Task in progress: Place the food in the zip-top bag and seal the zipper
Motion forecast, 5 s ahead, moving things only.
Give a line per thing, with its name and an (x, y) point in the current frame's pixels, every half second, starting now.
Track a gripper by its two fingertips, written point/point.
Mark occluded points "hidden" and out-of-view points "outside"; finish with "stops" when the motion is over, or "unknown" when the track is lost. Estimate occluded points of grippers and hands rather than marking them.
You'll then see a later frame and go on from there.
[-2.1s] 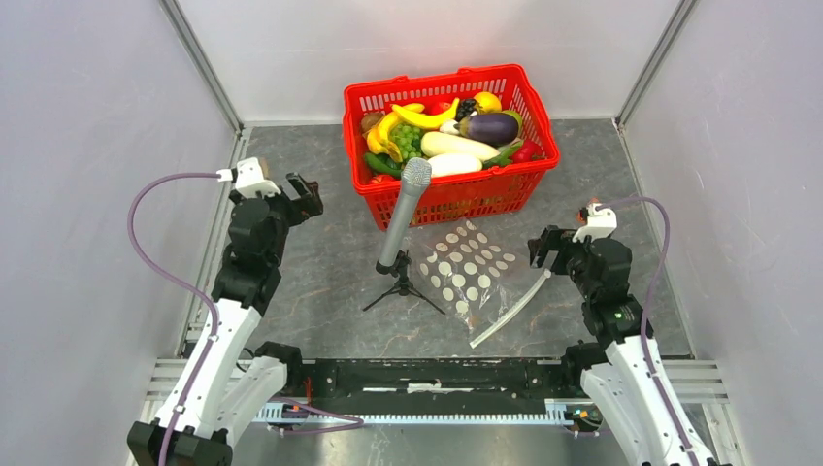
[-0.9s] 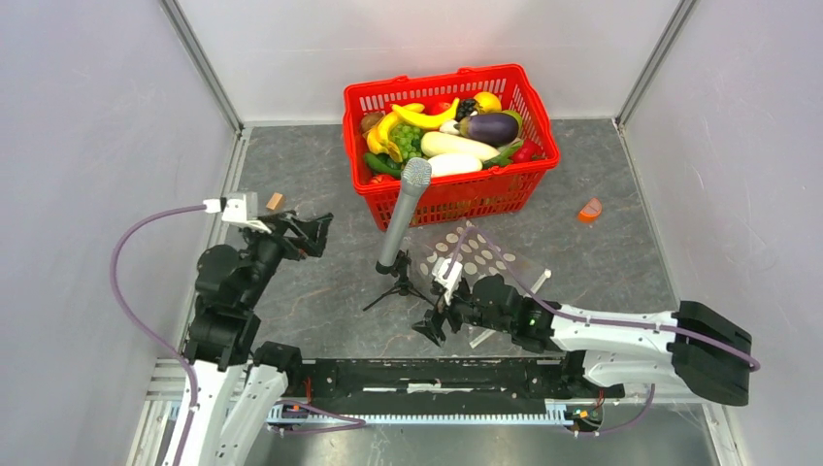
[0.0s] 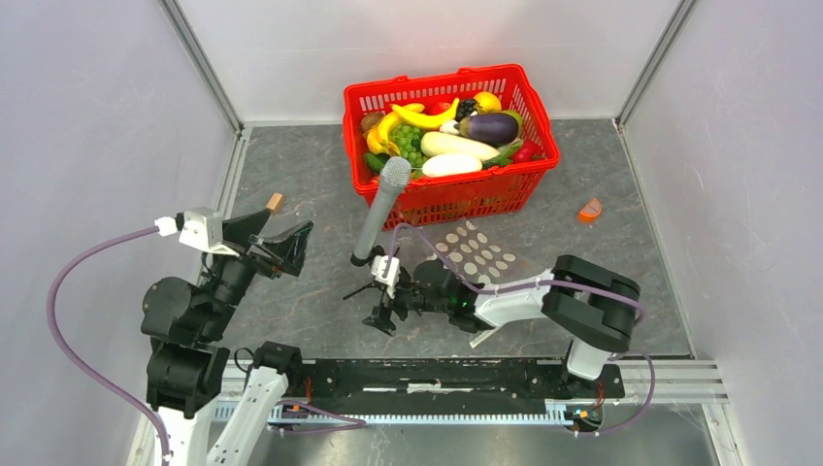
grey microphone on black tripod: (379, 224) (369, 224) (365, 224) (365, 224) (365, 224) (365, 223) (360, 218) (350, 210) (333, 202) (310, 191) (292, 188)
robot's left gripper: (271, 208)/(310, 218) (277, 208)/(316, 224) (323, 207)/(349, 241) (345, 222)/(361, 257) (423, 277)/(432, 322) (444, 292)/(468, 325) (421, 276)/(451, 295) (400, 278)/(431, 293) (380, 271)/(413, 278) (351, 262)/(385, 263) (333, 260)/(366, 252)
robot's right gripper: (364, 320)/(373, 285) (354, 330)/(359, 294) (424, 302)/(447, 271) (489, 262)/(525, 255) (504, 256)/(542, 253) (529, 256)/(568, 262) (520, 263)/(558, 266) (512, 265)/(549, 266) (509, 267)/(545, 268) (506, 270)/(542, 269) (505, 273)/(541, 272)

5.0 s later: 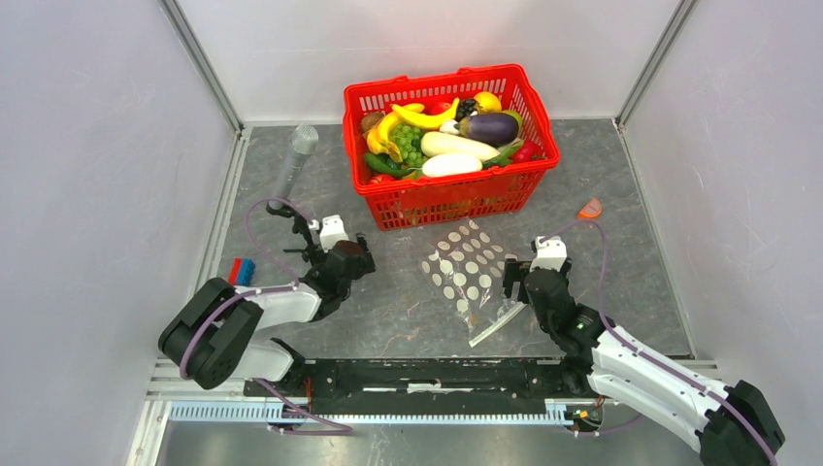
grey microphone on black tripod: (291, 188) (270, 201) (258, 204) stops
clear polka-dot zip-top bag: (478, 278) (478, 278) (478, 278) (478, 278) (475, 278) (462, 276) (448, 271) (441, 266) (438, 265) stops
robot's left gripper: (332, 260)/(364, 252) (316, 257)/(344, 241) (313, 250)/(336, 230) (336, 258)/(361, 245) (354, 268)/(382, 263) (381, 275)/(408, 285) (404, 273)/(428, 295) (434, 294)/(452, 328) (429, 275)/(452, 303) (431, 277)/(454, 304) (437, 279)/(443, 286)
robot's right gripper: (505, 273)/(541, 272) (503, 274)/(539, 273) (503, 276)/(539, 274) (522, 268)/(556, 273) (521, 278)/(539, 285) (506, 275)/(524, 280) (479, 285)/(498, 275) (478, 282)/(493, 270) stops

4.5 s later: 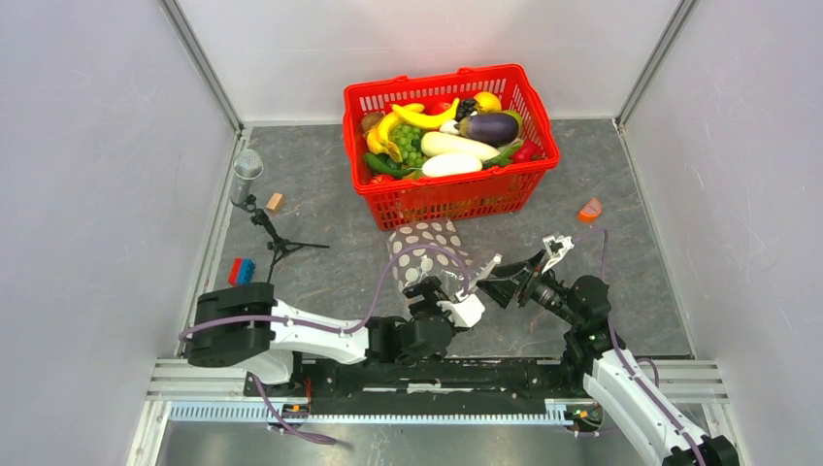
clear polka-dot zip-top bag: (436, 265) (433, 263) (440, 265) (451, 267) (457, 261) (464, 250) (443, 267) (407, 275) (392, 275) stops
robot's left gripper: (431, 277)/(452, 303) (437, 280)/(442, 285) (448, 266)/(448, 266) (451, 272)/(451, 272) (455, 266)/(455, 266) (434, 237)/(434, 237) (414, 257)/(434, 271) (389, 253)/(416, 275) (386, 261)/(408, 276) (380, 259)/(394, 267) (396, 267)/(396, 267)
robot's right gripper: (477, 282)/(490, 270) (477, 283)/(490, 271) (479, 280)/(494, 269) (469, 281)/(482, 270) (473, 266)/(480, 262) (500, 247)/(500, 247) (466, 261)/(466, 261) (423, 265)/(423, 265) (409, 255)/(409, 255) (416, 250)/(416, 250) (427, 260)/(427, 260)

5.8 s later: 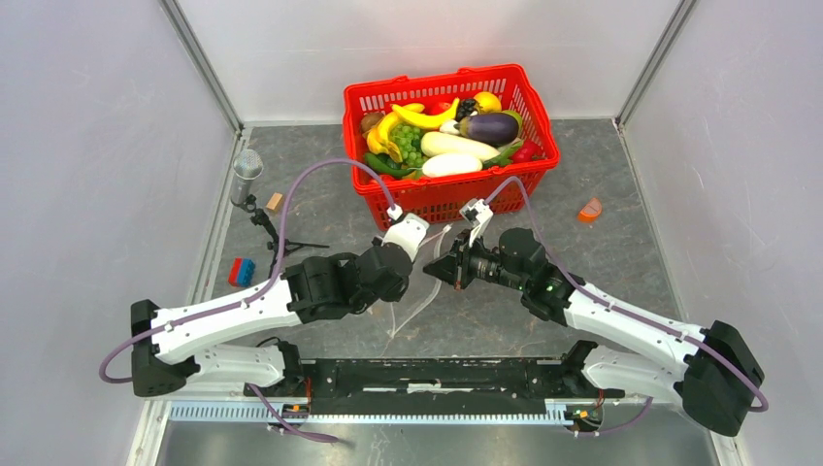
clear polka-dot zip-top bag: (397, 279) (370, 284) stops
white radish with green leaves: (463, 163) (463, 163) (463, 163) (463, 163) (463, 163) (463, 163) (462, 161) (459, 158) (458, 155) (458, 153) (467, 143)
robot's left gripper: (402, 268)/(403, 269) (382, 257)/(382, 257) (368, 274)/(368, 274) (375, 270)/(375, 270) stops
robot's right gripper: (424, 268)/(424, 268) (411, 276)/(411, 276) (412, 274)/(426, 258) (481, 152)/(513, 150) (447, 157)/(478, 147) (457, 160)/(469, 125) (455, 170)/(456, 136) (449, 157)/(449, 151) (450, 142)/(460, 120) (449, 162)/(454, 139) (451, 146)/(460, 125)

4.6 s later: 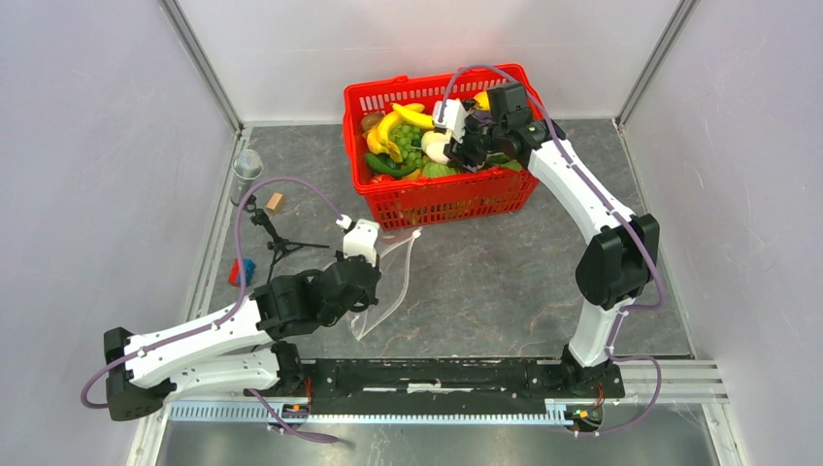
clear polka-dot zip-top bag: (366, 281) (367, 280) (372, 280) (383, 283) (390, 285) (385, 284) (378, 290) stops
white radish with green leaves: (458, 153) (469, 155) (469, 221) (448, 294) (440, 305) (442, 304) (437, 316) (424, 340) (421, 341) (424, 332) (420, 324)
robot's left gripper: (378, 273)/(378, 273) (378, 272)/(378, 272) (382, 269)/(382, 269) (396, 273)/(396, 273) (411, 288)/(411, 288) (413, 292)/(413, 292) (407, 296)/(407, 296) (409, 304)/(409, 304) stops
robot's right gripper: (450, 162)/(454, 142) (455, 139)/(467, 117) (448, 235)/(456, 223) (430, 294)/(438, 292) (425, 283)/(435, 285) (413, 284)/(430, 278) (417, 302)/(435, 287) (434, 330)/(449, 307) (426, 358)/(443, 335) (425, 341)/(434, 331) (417, 332)/(426, 321)

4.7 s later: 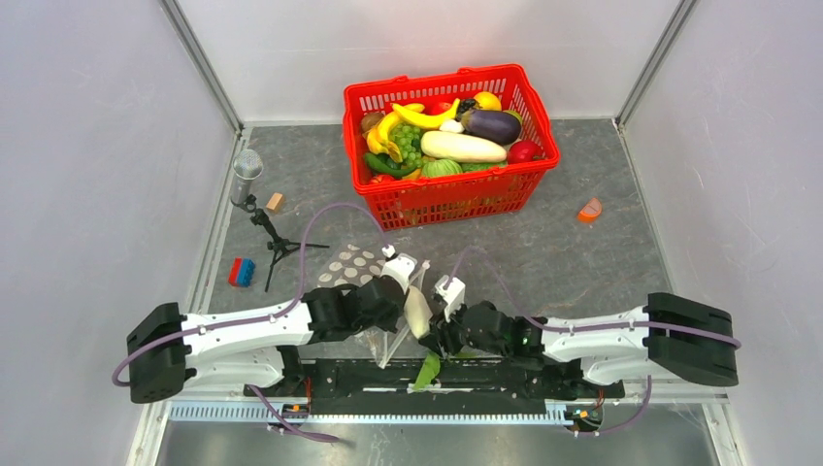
clear polka-dot zip-top bag: (369, 297) (377, 292) (390, 281) (413, 259) (419, 262) (411, 282) (403, 279) (398, 274) (384, 275) (378, 281) (378, 281)
white radish with green leaves: (420, 328) (420, 322) (422, 303) (431, 260) (432, 265) (409, 294) (398, 283) (391, 276) (373, 283) (366, 292) (370, 292)
robot's left gripper: (402, 311)/(402, 311) (412, 300)/(412, 300) (422, 303)/(422, 303) (431, 290)/(431, 290) (440, 290)/(440, 290) (414, 259)/(414, 259) (409, 266)/(409, 266) (407, 267)/(407, 267) (382, 250)/(382, 250) (384, 266)/(384, 266) (378, 267)/(378, 267)
robot's right gripper: (420, 339)/(430, 327) (410, 339)/(417, 328) (415, 317)/(425, 307) (430, 278)/(443, 272) (420, 267)/(434, 262) (419, 278)/(440, 259) (444, 268)/(466, 248) (434, 283)/(444, 278) (406, 261)/(406, 261) (410, 260)/(411, 259) (408, 257)/(426, 237)

